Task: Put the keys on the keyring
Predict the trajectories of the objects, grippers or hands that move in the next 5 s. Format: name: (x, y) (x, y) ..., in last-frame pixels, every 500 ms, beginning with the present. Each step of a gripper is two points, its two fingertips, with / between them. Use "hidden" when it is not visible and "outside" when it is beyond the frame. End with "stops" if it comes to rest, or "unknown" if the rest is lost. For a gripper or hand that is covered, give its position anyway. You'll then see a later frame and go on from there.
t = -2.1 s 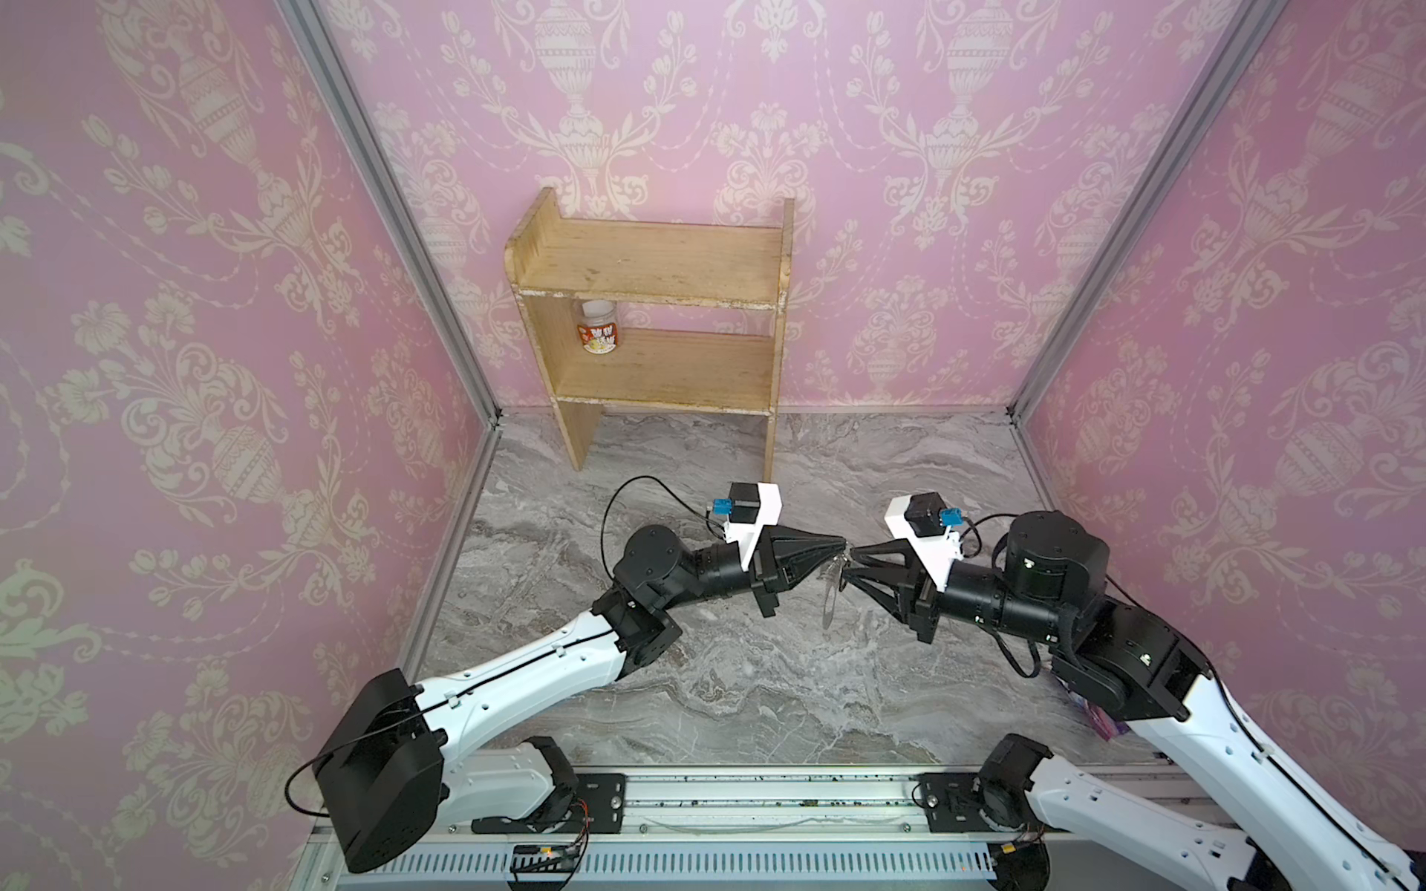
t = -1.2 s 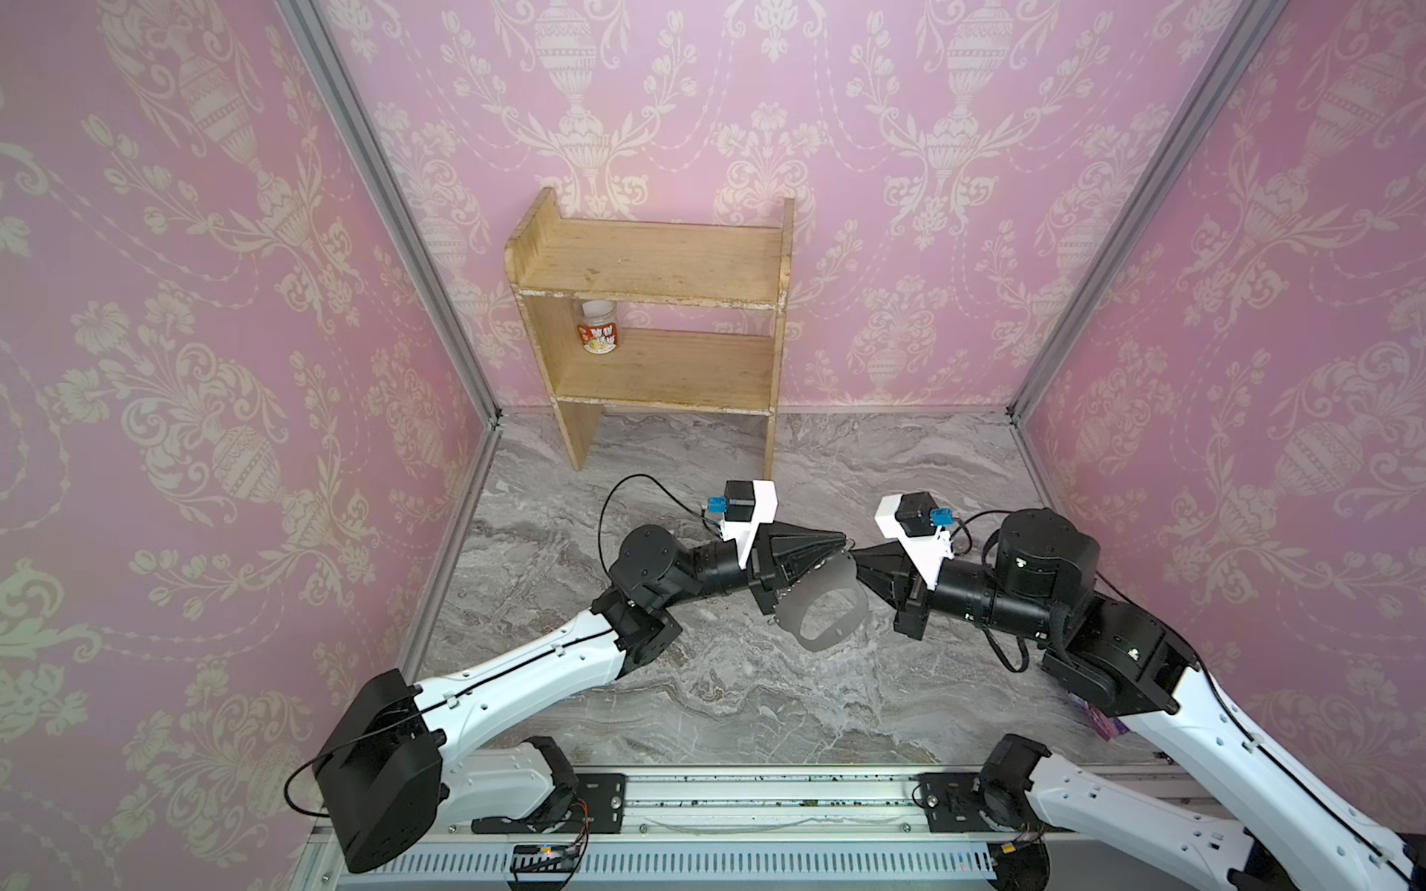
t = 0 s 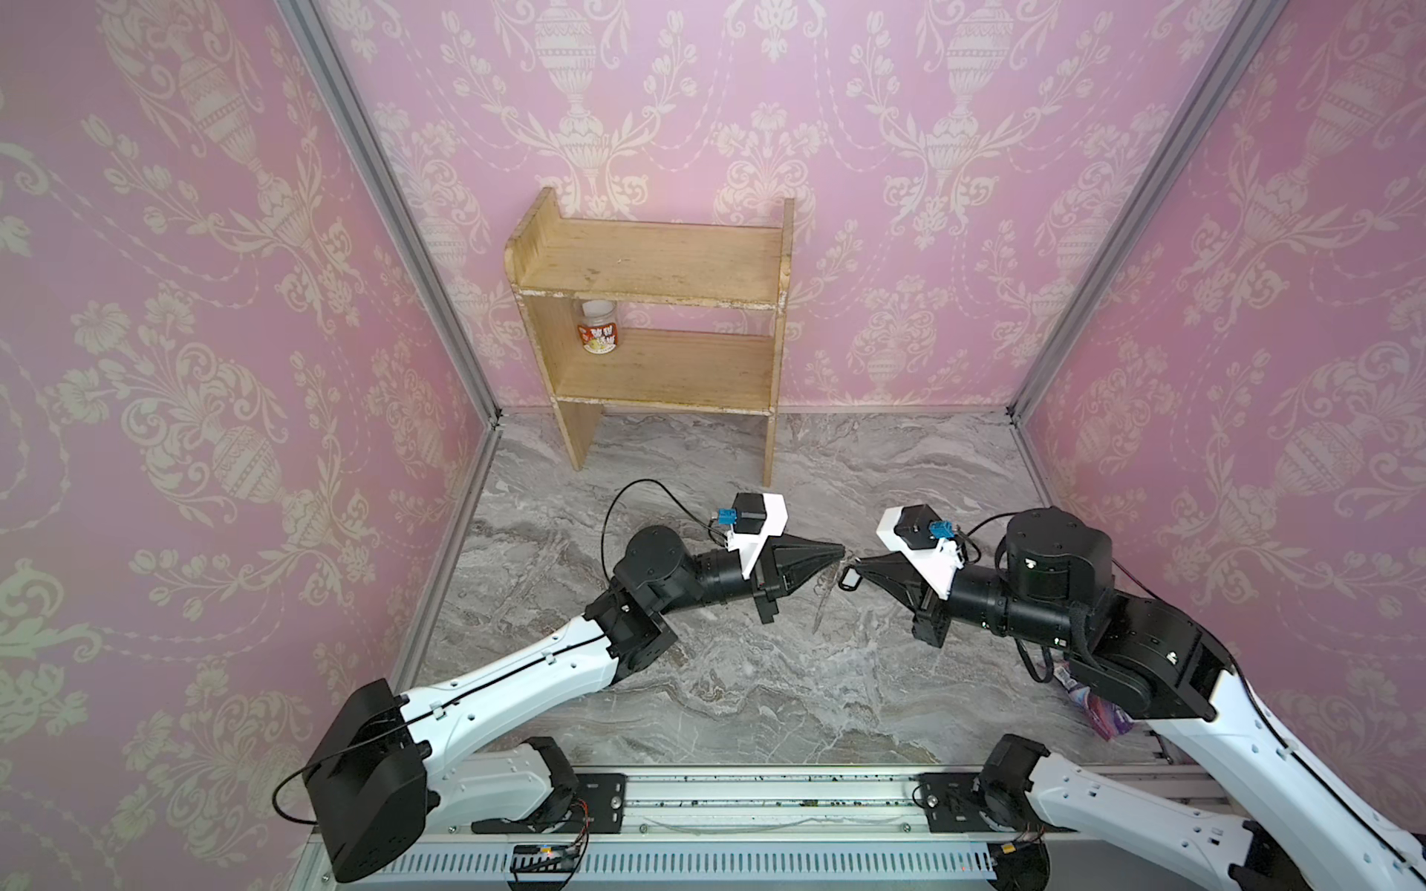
robot's right gripper: (857, 564)/(857, 564) (849, 565)/(849, 565) (851, 570)/(851, 570) (858, 569)/(858, 569) (854, 571)/(854, 571) (842, 576)/(842, 576) (840, 569)/(840, 569) (851, 584)/(859, 561) (825, 590)/(832, 572) (847, 568)/(847, 567) (853, 573)/(853, 572)

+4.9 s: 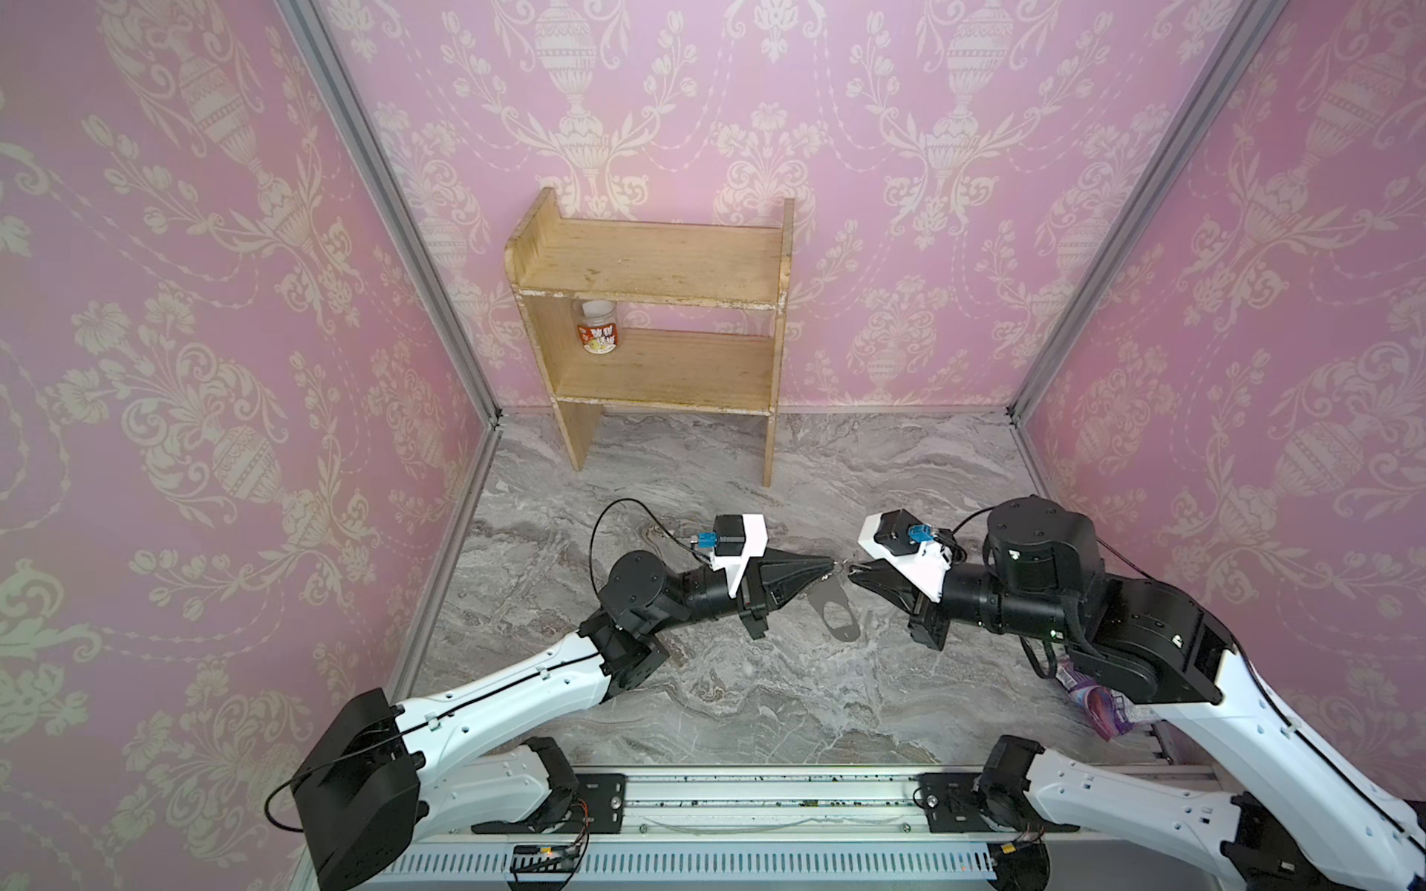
metal keyring plate with rings: (833, 606) (842, 615) (818, 608) (792, 607) (766, 606) (750, 602) (750, 601) (763, 609) (786, 617) stops
robot's left gripper: (830, 562)/(830, 562) (809, 545)/(823, 578) (777, 534)/(801, 580) (743, 540)/(773, 585) (740, 562)/(767, 607) (736, 575)/(766, 621) (750, 570)/(770, 605) (776, 586)/(776, 587) (782, 606)/(782, 607) (779, 612)/(779, 612) (778, 597)/(779, 598)
robot's right gripper: (852, 573)/(853, 572) (861, 567)/(861, 566) (847, 575)/(847, 574) (805, 590)/(805, 589) (781, 581)/(781, 580) (772, 578)/(772, 577) (774, 578)/(774, 578) (782, 574)/(783, 573) (795, 571)/(801, 555) (815, 585)/(825, 560) (809, 637)/(819, 600)

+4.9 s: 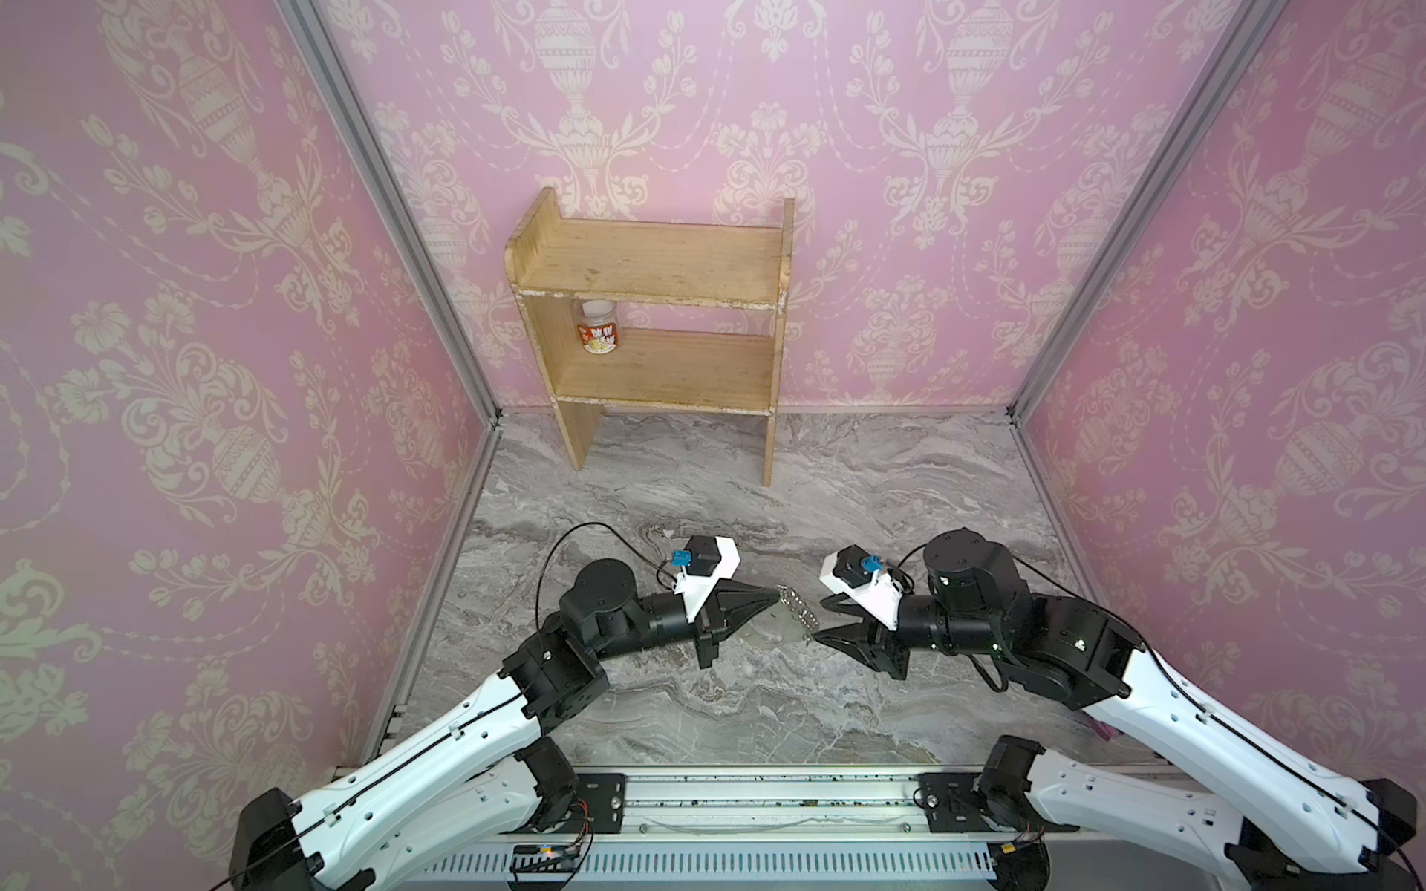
metal keyring plate with rings: (789, 617) (796, 613) (803, 610) (805, 609) (808, 605) (813, 605) (818, 612) (823, 617) (827, 621) (830, 627) (833, 632)
robot's left gripper: (777, 596)/(778, 597) (783, 598)/(784, 599) (785, 591)/(785, 592) (787, 597)/(788, 599) (758, 556)/(777, 599) (775, 581)/(787, 626) (782, 573)/(791, 604) (796, 584)/(800, 603) (795, 579)/(799, 595) (788, 578)/(793, 603) (801, 589)/(803, 611)

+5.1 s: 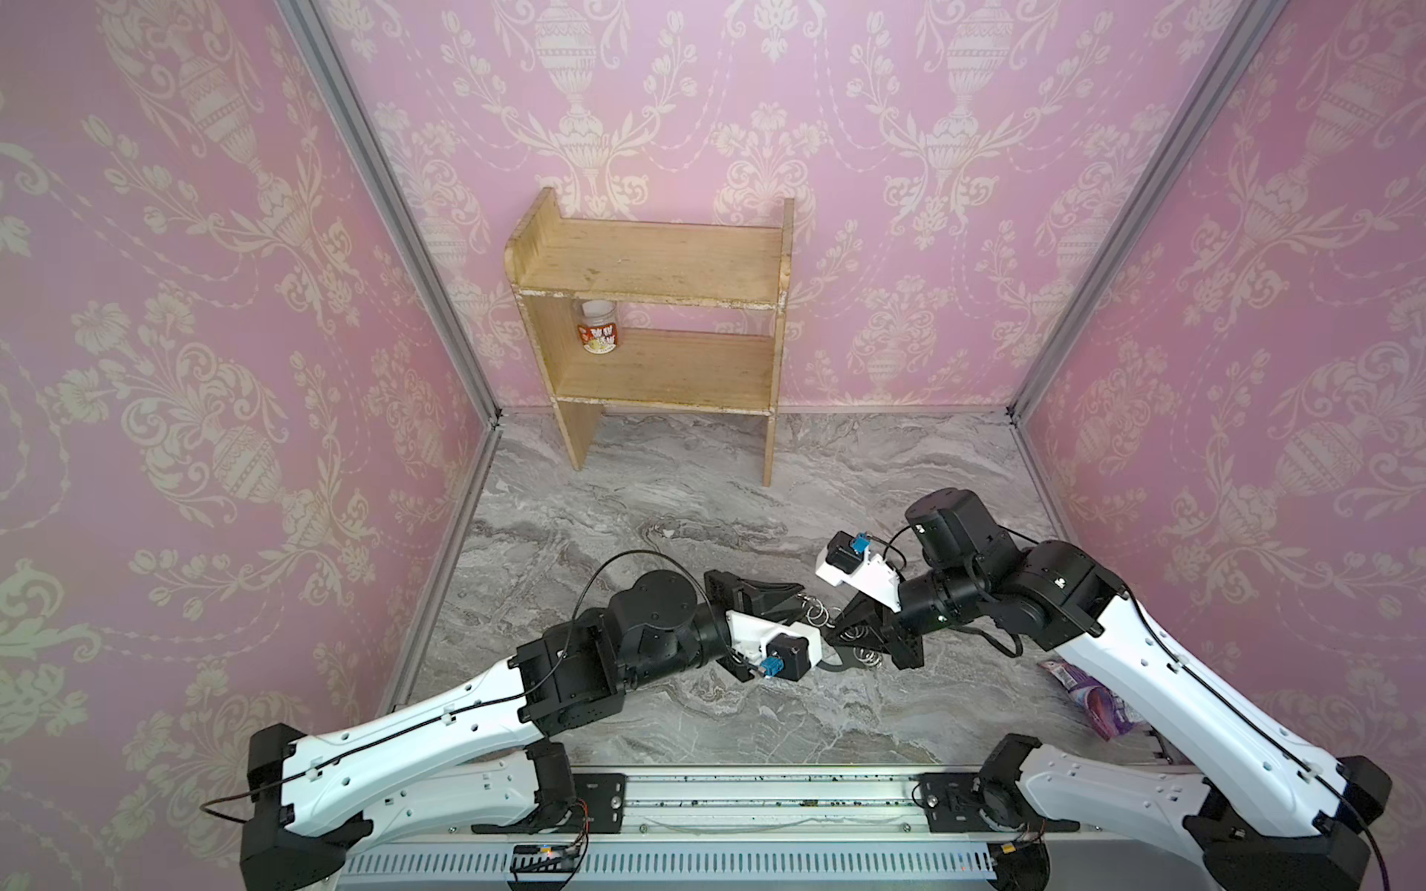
metal keyring plate with rings: (833, 633) (833, 633) (816, 626) (798, 619) (798, 618) (803, 620) (810, 625) (812, 626) (802, 619) (802, 624) (816, 648)
robot's right gripper: (826, 636)/(826, 634) (827, 638)/(827, 636) (827, 638)/(828, 636) (823, 635)/(827, 611) (844, 602)/(848, 584) (829, 607)/(829, 594) (823, 624)/(823, 612) (821, 607)/(823, 591) (819, 602)/(819, 592) (819, 602)/(819, 602) (830, 613)/(830, 613)

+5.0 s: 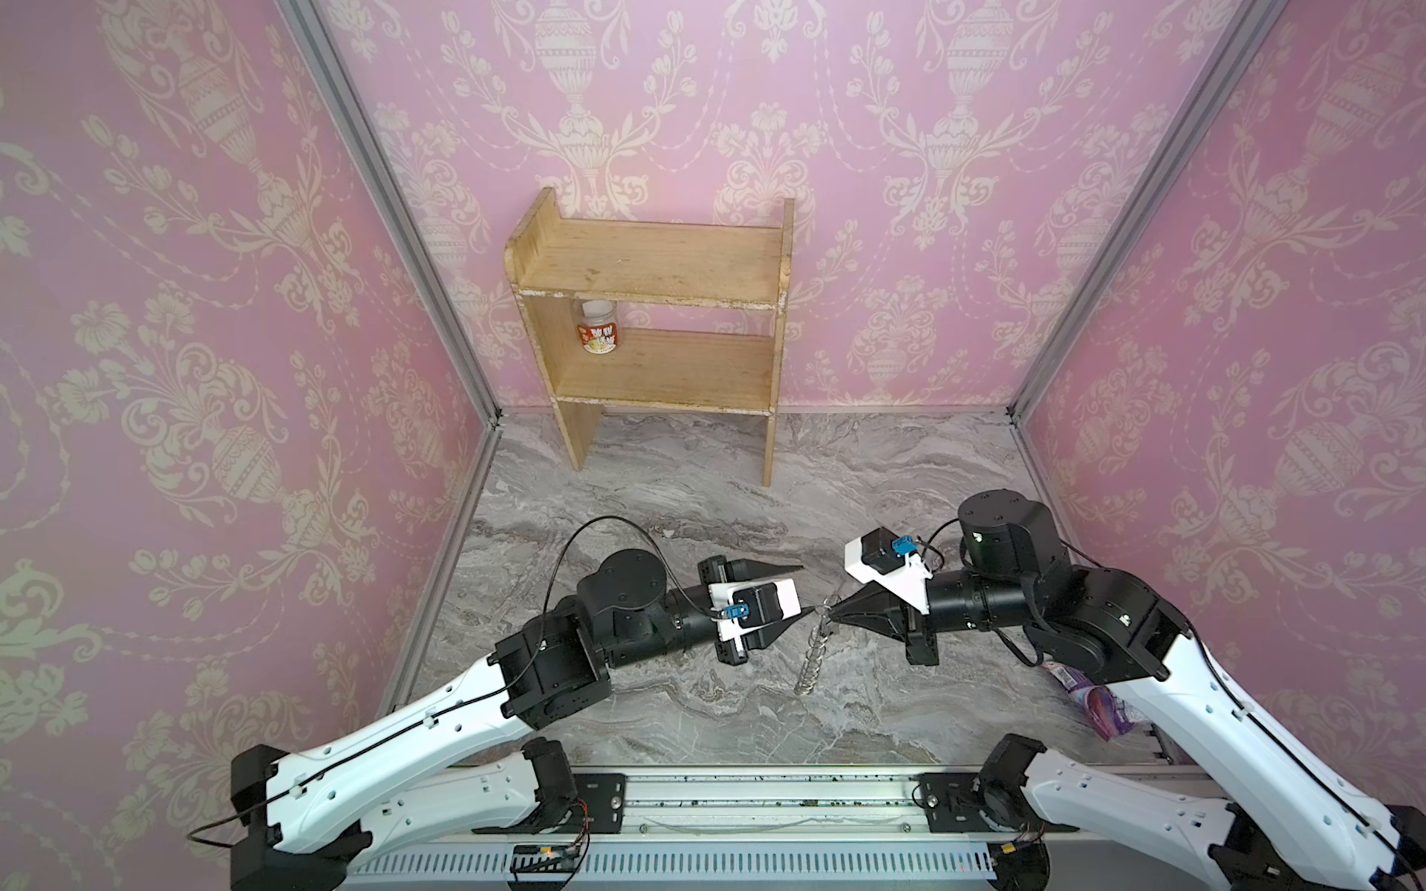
metal keyring plate with rings: (816, 648) (824, 642) (815, 639) (824, 637) (825, 634) (818, 626) (817, 620) (802, 600) (801, 612) (800, 626) (793, 613)
key with black tag: (829, 626) (833, 615) (832, 610) (837, 607) (841, 606) (841, 601) (835, 599) (819, 587) hidden hidden hidden
robot's left gripper: (802, 570)/(811, 607) (818, 584)/(824, 611) (828, 599)/(829, 604) (828, 593)/(830, 604) (825, 591)/(828, 604) (826, 586)/(828, 593) (827, 590)/(827, 590) (808, 569)/(809, 570) (804, 582)/(804, 583) (790, 585)/(790, 586) (787, 585)/(787, 586)
robot's right gripper: (830, 613)/(830, 613) (833, 607)/(833, 607) (832, 603)/(832, 603) (836, 596)/(836, 596) (840, 593)/(840, 593) (838, 591)/(838, 591) (838, 590)/(838, 588) (860, 611)/(866, 574) (848, 580)/(879, 551) (907, 583)/(960, 601) (911, 586)/(961, 608)

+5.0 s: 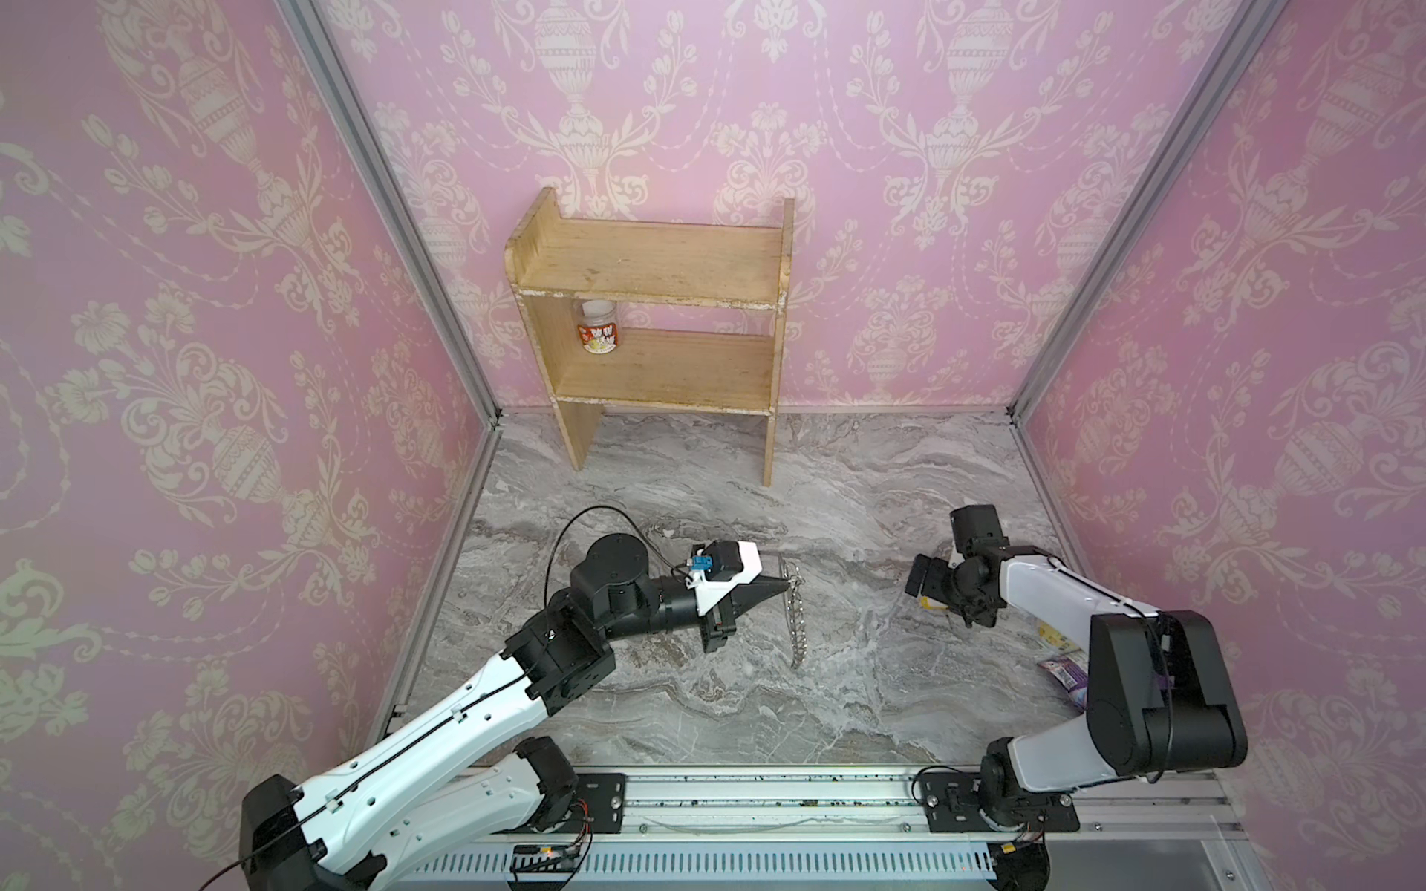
key with yellow tag: (936, 606) (934, 604) (910, 608) (893, 618) (891, 619) (879, 629) (864, 639) stops
robot's right gripper: (911, 586)/(961, 608) (903, 578)/(952, 600) (877, 579)/(924, 597) (838, 588)/(883, 598) (868, 581)/(917, 593) (864, 599)/(911, 614) (837, 615)/(883, 631) (845, 626)/(886, 634) (868, 644)/(888, 644) (864, 638)/(877, 638) (861, 634)/(870, 634)

